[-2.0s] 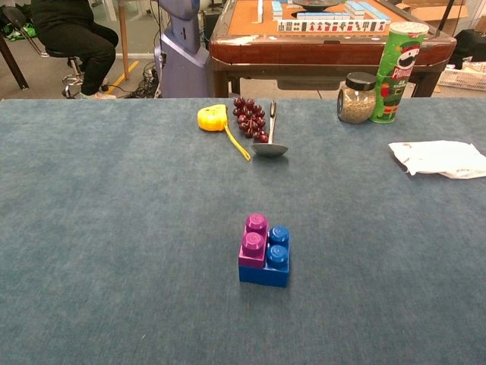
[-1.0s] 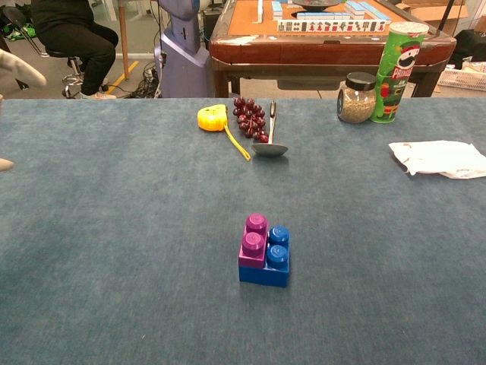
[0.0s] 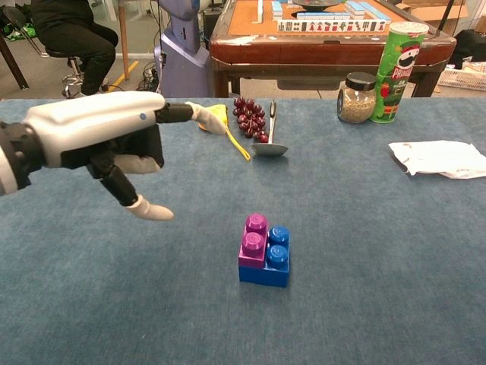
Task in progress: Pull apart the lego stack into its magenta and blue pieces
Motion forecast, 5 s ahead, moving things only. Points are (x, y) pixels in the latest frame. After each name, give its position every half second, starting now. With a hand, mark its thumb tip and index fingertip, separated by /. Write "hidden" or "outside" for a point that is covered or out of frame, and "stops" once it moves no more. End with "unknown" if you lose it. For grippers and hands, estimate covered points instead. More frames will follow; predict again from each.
left robot hand: (172, 216)/(223, 132) (198, 231)/(247, 158) (216, 246)/(264, 181) (238, 256)/(288, 189) (249, 263)/(297, 199) (248, 265)/(292, 206) (247, 267)/(288, 214) (247, 268)/(284, 220) (246, 270)/(279, 226) (245, 274)/(276, 232) (244, 263)/(272, 220)

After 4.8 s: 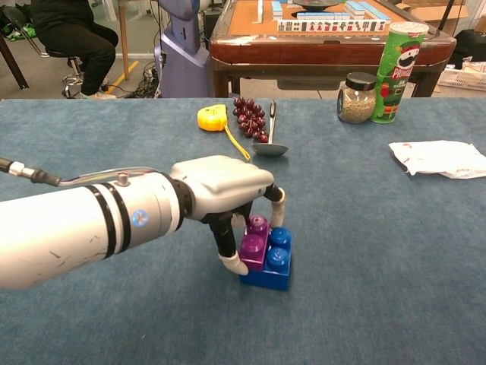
magenta lego brick: (254, 243) (247, 220) (232, 204) (194, 205) (160, 210) (156, 209) (156, 204) (158, 202) (157, 204) (157, 205) (165, 203)
blue lego brick: (267, 259) (261, 233) (246, 217) (208, 218) (173, 223) (169, 223) (170, 219) (171, 218) (171, 219) (171, 220) (177, 218)
left robot hand: (246, 272)/(275, 230) (241, 249)/(268, 204) (226, 234)/(252, 189) (188, 233)/(215, 191) (153, 236)/(181, 197) (148, 232)/(181, 185) (145, 224)/(185, 169) (146, 222)/(178, 177) (144, 224)/(173, 184) (145, 227)/(170, 191) (151, 224)/(177, 188)

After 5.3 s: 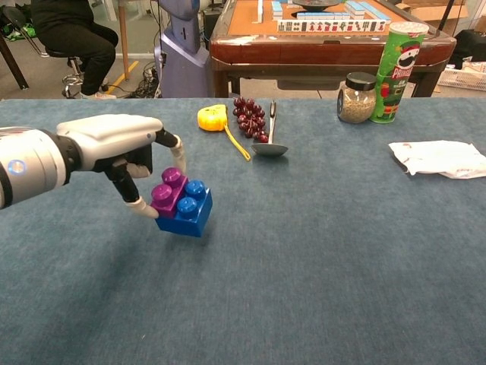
magenta lego brick: (169, 192) (178, 160) (181, 139) (185, 133) (187, 133) (186, 134) (185, 136) (185, 139) (186, 140) (188, 141) (192, 140)
blue lego brick: (183, 208) (198, 174) (201, 154) (206, 148) (207, 149) (207, 150) (207, 152) (207, 154) (207, 156) (207, 157) (210, 161)
left robot hand: (157, 215)/(181, 174) (173, 185)/(188, 141) (178, 165)/(190, 121) (183, 159)/(193, 115) (184, 160)/(194, 115) (183, 161)/(194, 116) (183, 163)/(194, 117) (182, 165)/(194, 120) (184, 167)/(195, 121) (186, 167)/(195, 121) (188, 165)/(197, 118)
right robot hand: outside (473, 144)/(435, 58) (386, 142)/(354, 66) (308, 151)/(285, 79) (271, 161)/(259, 85) (246, 173)/(239, 98) (228, 178)/(228, 108) (215, 180)/(222, 119) (211, 181)/(223, 125) (211, 181)/(223, 126) (215, 185)/(225, 130)

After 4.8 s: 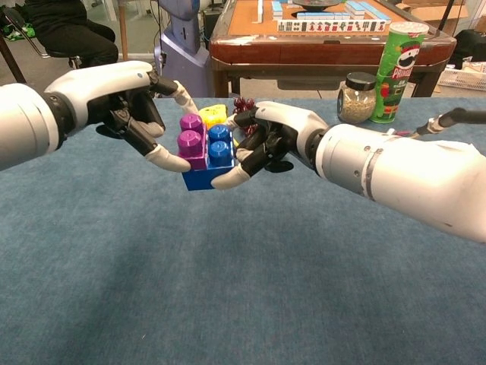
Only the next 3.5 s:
magenta lego brick: (193, 142) (191, 138) (170, 149) (149, 191) (146, 204) (140, 215) (137, 221) (137, 221)
blue lego brick: (209, 159) (212, 163) (236, 168) (278, 176) (287, 198) stops
left robot hand: (189, 167)/(197, 120) (187, 162)/(197, 115) (165, 172)/(175, 126) (140, 212)/(157, 165) (131, 226)/(159, 159) outside outside outside
right robot hand: (213, 183)/(225, 129) (218, 188)/(226, 132) (243, 192)/(248, 137) (287, 194)/(281, 139) (316, 192)/(298, 131) (415, 161)/(386, 105) (474, 142)/(438, 89) outside

